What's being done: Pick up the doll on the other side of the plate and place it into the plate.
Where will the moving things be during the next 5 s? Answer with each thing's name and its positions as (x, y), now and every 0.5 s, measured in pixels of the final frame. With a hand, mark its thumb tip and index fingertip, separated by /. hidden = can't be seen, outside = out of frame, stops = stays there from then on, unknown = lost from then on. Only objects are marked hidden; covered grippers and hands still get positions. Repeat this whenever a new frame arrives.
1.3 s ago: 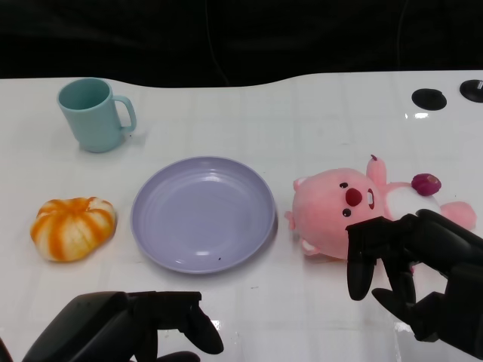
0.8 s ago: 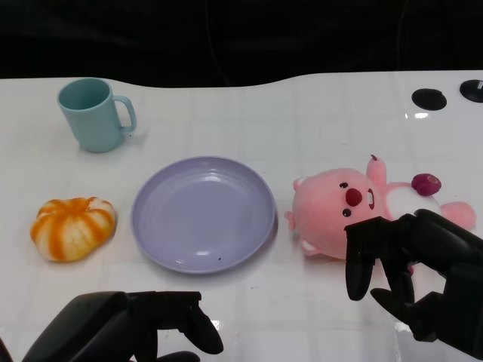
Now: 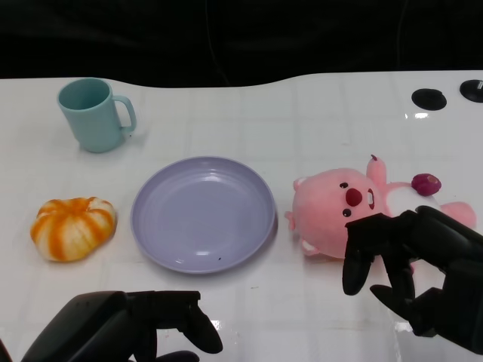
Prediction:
pink plush doll: (370, 214) (370, 214) (370, 214) (370, 214) (370, 214) (369, 212) (368, 209) (365, 203) (363, 195) (363, 190) (359, 181)
left robot hand: (197, 357)/(219, 350) (197, 359)/(219, 351) (198, 359)/(220, 352) (205, 358)/(227, 351) (205, 357)/(227, 349) (205, 357)/(227, 349) (205, 357)/(227, 350) (207, 360)/(229, 353) (199, 360)/(222, 354) (195, 360)/(217, 354) (196, 360)/(218, 354)
right robot hand: (371, 287)/(349, 293) (381, 263)/(346, 230) (395, 250)/(370, 181) (400, 243)/(385, 170) (394, 236)/(387, 173) (389, 231)/(385, 177) (384, 225)/(382, 180) (376, 217)/(376, 180) (371, 215)/(368, 171) (371, 213)/(364, 164) (371, 201)/(369, 161)

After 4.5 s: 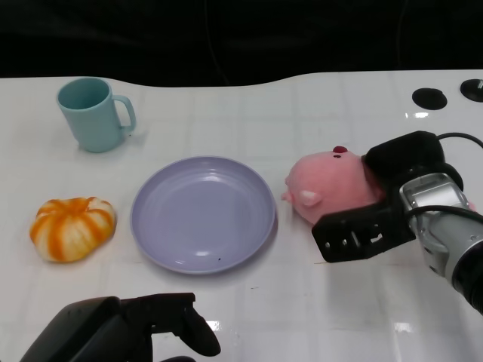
pink plush doll: (363, 190) (359, 181) (361, 159) (285, 152) (220, 151) (199, 176) (203, 198) (207, 215) stops
left robot hand: (195, 360)/(217, 354) (196, 360)/(218, 354) (193, 360)/(217, 357) (202, 360)/(224, 354) (209, 360)/(231, 352) (210, 359)/(232, 351) (210, 357)/(232, 349) (210, 354)/(232, 346) (209, 357)/(230, 348) (208, 360)/(229, 350) (204, 359)/(227, 351)
right robot hand: (371, 213)/(364, 164) (371, 201)/(369, 161) (371, 181)/(380, 142) (305, 173)/(304, 124) (247, 169)/(237, 115) (222, 181)/(210, 137) (219, 188)/(204, 135) (224, 192)/(203, 129) (284, 218)/(265, 188) (338, 244)/(322, 241) (367, 265)/(353, 266)

